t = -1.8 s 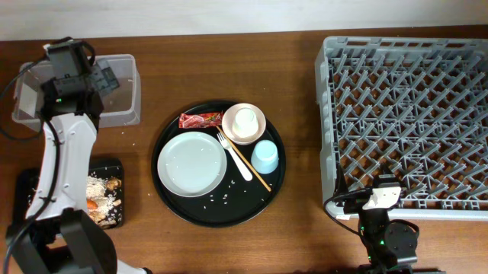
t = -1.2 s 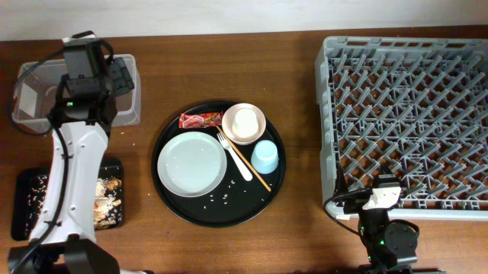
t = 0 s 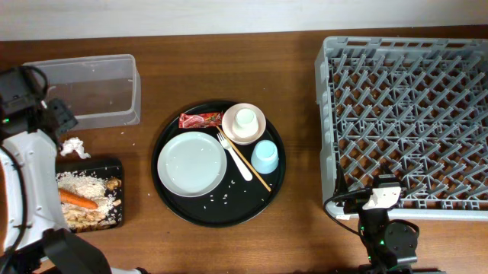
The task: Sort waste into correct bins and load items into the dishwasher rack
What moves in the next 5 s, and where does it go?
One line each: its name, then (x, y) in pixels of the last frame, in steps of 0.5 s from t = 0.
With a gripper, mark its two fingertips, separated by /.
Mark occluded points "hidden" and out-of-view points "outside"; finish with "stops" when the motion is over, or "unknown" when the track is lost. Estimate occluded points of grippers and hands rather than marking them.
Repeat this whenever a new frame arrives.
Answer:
crumpled white tissue: (75, 148) (75, 148) (75, 148) (75, 148) (75, 148) (79, 149) (59, 132) hidden (99, 106) hidden (93, 113)
robot's left gripper: (34, 135)/(61, 118) (44, 149)/(70, 135) (55, 153)/(80, 143) (58, 148)/(83, 139) (69, 147)/(90, 139) (82, 146)/(82, 146) (56, 127)/(56, 127) (49, 86)/(49, 86) (75, 94)/(107, 80) (119, 85)/(156, 77) (176, 102)/(211, 103)

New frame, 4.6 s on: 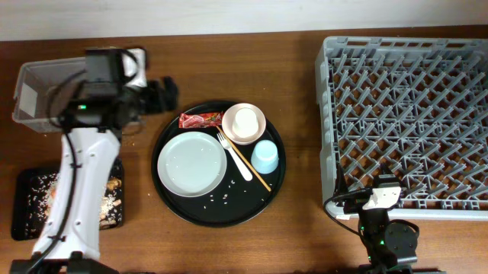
red snack wrapper: (201, 120) (201, 120) (201, 120) (201, 120) (200, 120) (201, 118) (203, 114) (190, 109) (153, 109) (116, 108) (97, 108)
robot's left gripper: (140, 95)/(178, 90) (178, 102)/(212, 101) (196, 115)/(223, 95) (206, 128)/(223, 99) (203, 129)/(217, 100) (205, 119)/(210, 110) (207, 115)/(207, 115) (203, 100)/(203, 100) (119, 81)/(119, 81) (69, 96)/(69, 94) (72, 93)/(84, 61)

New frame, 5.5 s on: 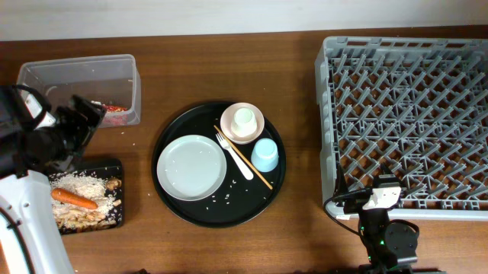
light blue cup: (265, 155) (265, 155) (265, 155) (265, 155) (265, 155) (265, 155) (265, 155) (268, 149) (370, 141) (451, 134) hidden
robot's left gripper: (85, 144)/(104, 108) (60, 168)/(75, 127) (56, 180)/(70, 136) stops
robot's right gripper: (341, 167)/(381, 163) (330, 169)/(367, 160) (314, 193)/(329, 170) (312, 150)/(343, 145) (252, 154)/(284, 141) (250, 154)/(281, 142) (255, 154)/(280, 145) (261, 147)/(282, 140) (385, 109)/(410, 117) (446, 123)/(468, 142) (416, 92)/(445, 115)

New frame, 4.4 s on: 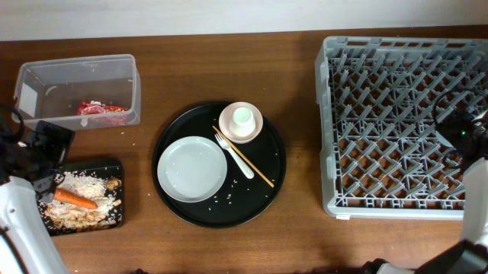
light blue cup: (451, 134) hidden hidden (446, 148) stops
white cup: (242, 121) (242, 121) (242, 121) (242, 121) (242, 121) (255, 111) (327, 73) (430, 84) (419, 104) (418, 109) (418, 109)
robot's right gripper: (449, 119)/(471, 138) (430, 111)/(461, 136) (275, 97)/(306, 93) (228, 124)/(259, 112) (226, 121)/(254, 111) (234, 117)/(254, 110) (340, 40)/(365, 42) (425, 67)/(452, 76) (417, 76)/(453, 88) (331, 62)/(365, 63) (223, 119)/(243, 109)

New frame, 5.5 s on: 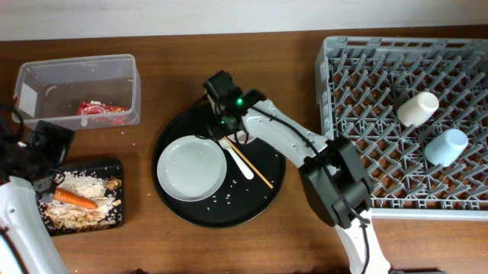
pink bowl: (242, 123) (242, 123) (242, 114) (314, 109) (405, 113) (421, 135) (392, 127) (390, 133) (396, 139) (381, 126) (387, 135)
robot's right gripper: (211, 130)/(227, 123) (219, 126)/(226, 123) (223, 119)/(223, 119) (291, 82)/(291, 82) (391, 100)/(391, 100) (409, 114)/(410, 114) (398, 113)/(398, 113) (395, 121)/(395, 121) (403, 123)/(403, 123) (386, 115)/(386, 115) (404, 125)/(403, 129)

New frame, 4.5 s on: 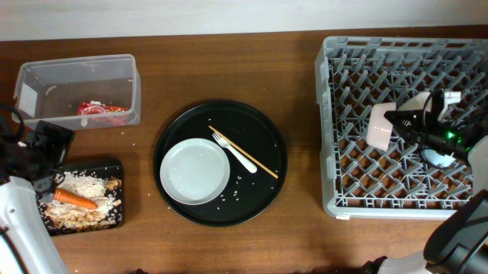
pink bowl: (381, 126) (387, 135) (393, 144) (399, 152) stops
wooden chopstick: (243, 152) (243, 152) (243, 152) (243, 152) (243, 152) (243, 152) (243, 152) (245, 151) (248, 148) (252, 143) (285, 103)
robot's right gripper: (386, 115)/(386, 115) (404, 125)/(403, 129) (441, 102)/(456, 135) (428, 99)/(454, 128) (275, 115)/(309, 105) (252, 139)/(266, 131) (248, 153)/(261, 145) (247, 158)/(259, 150) (254, 153)/(259, 150) (257, 150)/(258, 150) (278, 116)/(278, 116)

